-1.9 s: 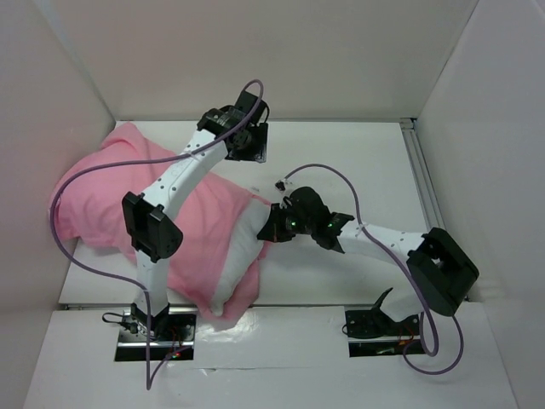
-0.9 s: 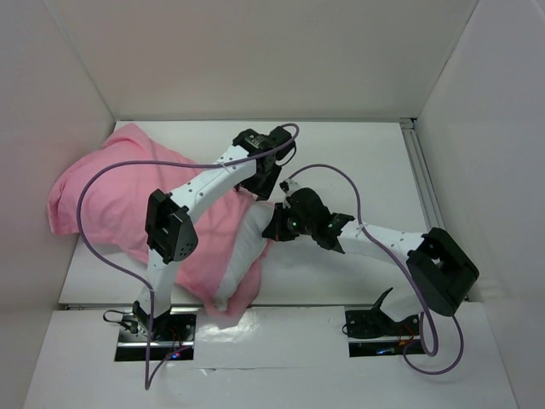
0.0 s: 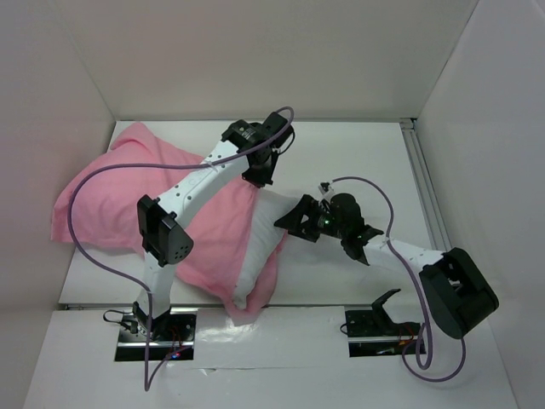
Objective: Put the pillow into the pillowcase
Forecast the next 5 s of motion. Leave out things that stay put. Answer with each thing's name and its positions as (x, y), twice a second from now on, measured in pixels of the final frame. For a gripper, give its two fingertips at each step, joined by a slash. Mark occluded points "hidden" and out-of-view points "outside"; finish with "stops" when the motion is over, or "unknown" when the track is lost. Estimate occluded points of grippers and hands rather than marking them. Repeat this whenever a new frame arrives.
white pillow: (188, 216) (188, 216) (187, 216) (187, 215) (187, 213) (188, 210) (191, 201) (192, 196) (191, 195) (190, 195) (188, 190)
pink pillowcase: (171, 215) (171, 215) (171, 215) (171, 214) (171, 213) (175, 210) (187, 201) (192, 196) (188, 195) (185, 193) (186, 190)
robot's left gripper: (259, 185)/(259, 185) (260, 186)/(261, 186) (265, 188)/(270, 190) (270, 188)/(270, 188) (274, 180)/(274, 180) (275, 180)/(275, 180) (298, 161)/(298, 161) (298, 174)/(298, 174) (285, 169)/(307, 169) (259, 211)/(287, 224) (245, 225)/(265, 238)
robot's right gripper: (276, 222)/(288, 230) (274, 213)/(287, 221) (275, 215)/(287, 222) (275, 216)/(287, 223) (274, 219)/(287, 225) (277, 217)/(278, 218) (261, 183)/(261, 183) (257, 194)/(257, 194) (274, 199)/(290, 207) (315, 214)/(336, 226) (324, 218)/(345, 230)

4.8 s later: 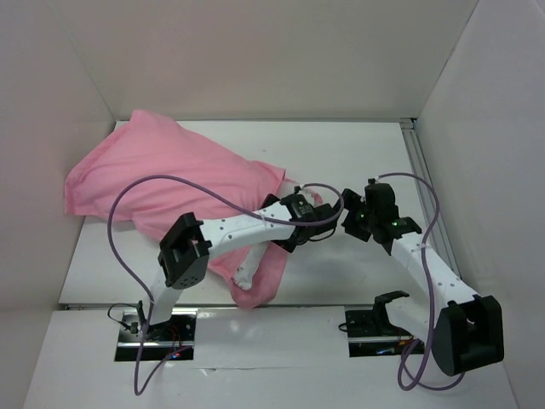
white pillow: (189, 194) (186, 184) (185, 175) (190, 169) (195, 165) (199, 162) (208, 160) (219, 158) (231, 156) (239, 165) (241, 173)
pink pillowcase: (182, 193) (191, 187) (199, 181) (204, 178) (211, 175) (221, 173) (232, 173) (235, 172) (238, 171) (240, 172) (239, 176)
robot's left gripper: (251, 224)/(274, 239) (251, 224)/(251, 224) (254, 174)/(254, 174) (250, 169)/(250, 169) (247, 154)/(247, 154) (244, 158)/(244, 158) (246, 161)/(246, 161) (249, 163)/(249, 163) (250, 171)/(250, 171) (265, 185)/(265, 185) (276, 218)/(276, 218)
robot's right gripper: (324, 218)/(345, 230) (325, 217)/(345, 229) (312, 203)/(331, 210) (256, 190)/(265, 192) (242, 187)/(261, 191) (263, 187)/(263, 187) (279, 180)/(279, 180) (289, 196)/(289, 196) (305, 215)/(305, 215) (324, 195)/(324, 195) (315, 181)/(315, 181)

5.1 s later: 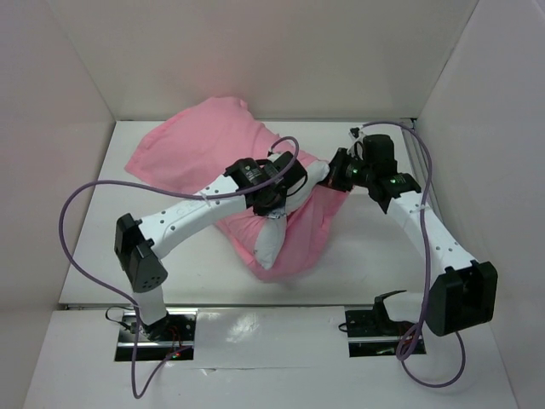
white pillow: (240, 175) (228, 185) (215, 191) (212, 194) (210, 192) (208, 191) (213, 194) (217, 194) (219, 197) (220, 200) (221, 203)
pink pillowcase: (238, 177) (226, 185) (211, 191) (207, 193) (208, 193) (208, 192) (208, 196) (210, 196) (213, 198) (215, 200) (218, 203)
robot's left gripper: (274, 215)/(274, 215) (282, 213)/(282, 213) (280, 198)/(306, 202) (272, 168)/(303, 172) (282, 167)/(282, 167) (279, 173)/(279, 173) (283, 177)/(283, 177) (285, 181)/(285, 181) (295, 191)/(295, 191) (296, 195)/(296, 195) (301, 206)/(301, 206)
robot's right gripper: (313, 179)/(313, 179) (303, 171)/(303, 171) (301, 171)/(301, 171) (300, 174)/(300, 174) (303, 187)/(303, 187) (312, 165)/(312, 165) (296, 146)/(296, 146) (295, 140)/(295, 140) (314, 156)/(314, 156) (312, 161)/(312, 161) (303, 167)/(303, 167)

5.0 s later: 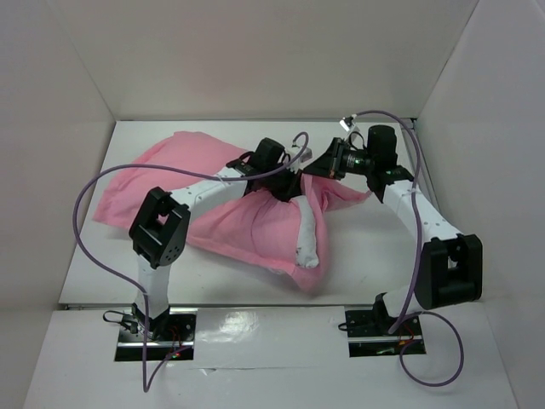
pink pillowcase: (218, 203) (221, 206) (224, 209) (225, 209) (226, 209) (226, 209) (226, 209) (225, 208) (229, 209) (228, 210) (225, 211)
robot's left gripper: (302, 206)/(302, 206) (299, 213)/(299, 213) (298, 214)/(298, 214) (299, 217)/(299, 217) (301, 218)/(301, 218) (302, 217)/(302, 217) (301, 216)/(301, 216) (296, 214)/(296, 214) (296, 213)/(296, 213) (297, 210)/(297, 210) (301, 210)/(301, 210)
robot's right gripper: (304, 168)/(304, 168) (301, 188)/(310, 193) (325, 174)/(341, 178) (306, 217)/(320, 219) (316, 233)/(327, 234) (324, 232)/(324, 232) (324, 232)/(325, 232) (326, 240)/(329, 240) (330, 216)/(330, 216) (333, 184)/(333, 184) (302, 190)/(302, 190)

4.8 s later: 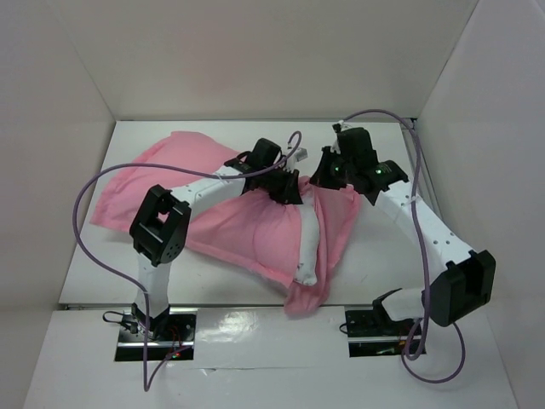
white pillow: (221, 207) (219, 212) (217, 213) (217, 211) (216, 200) (209, 187) (209, 186) (203, 181) (199, 178) (199, 177) (197, 174)
pink pillowcase: (226, 210) (223, 212) (219, 213) (217, 210) (217, 199) (211, 187) (213, 187) (208, 182) (204, 180) stops
robot's left gripper: (301, 209)/(301, 209) (301, 212)/(301, 212) (281, 204)/(301, 209) (255, 247)/(276, 260) (263, 254)/(279, 261) (284, 227)/(309, 237) (280, 214)/(307, 222) (280, 209)/(280, 209) (277, 205)/(277, 205) (279, 202)/(279, 202) (274, 196)/(274, 196)
robot's right gripper: (312, 179)/(312, 179) (305, 209)/(315, 210) (322, 201)/(344, 204) (311, 246)/(327, 250) (314, 204)/(325, 207) (313, 198)/(329, 203) (343, 201)/(360, 213) (320, 197)/(335, 204) (299, 182)/(315, 189) (296, 179)/(303, 182) (304, 182)/(304, 182)

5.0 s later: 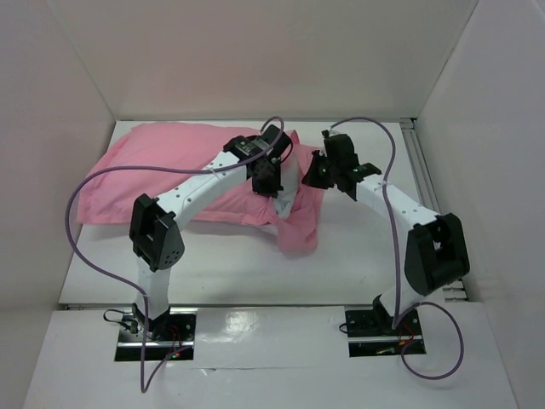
white pillow: (197, 174) (212, 167) hidden hidden hidden hidden hidden hidden hidden hidden hidden
pink pillowcase: (202, 176) (218, 174) (234, 167) (248, 167) (256, 172) stops
robot's left gripper: (273, 195)/(273, 195) (267, 204)/(267, 204) (265, 207)/(265, 207) (292, 211)/(292, 211) (287, 191)/(302, 190) (308, 209)/(320, 211) (314, 199)/(314, 199) (307, 199)/(320, 201) (314, 194)/(329, 197) (316, 191)/(316, 191) (311, 190)/(330, 193)
robot's right gripper: (303, 182)/(303, 182) (280, 212)/(280, 212) (287, 204)/(287, 204) (319, 179)/(319, 179) (330, 184)/(330, 184) (330, 186)/(330, 186) (330, 188)/(330, 188) (333, 187)/(333, 187) (334, 185)/(334, 185) (333, 184)/(333, 184) (325, 146)/(346, 154)

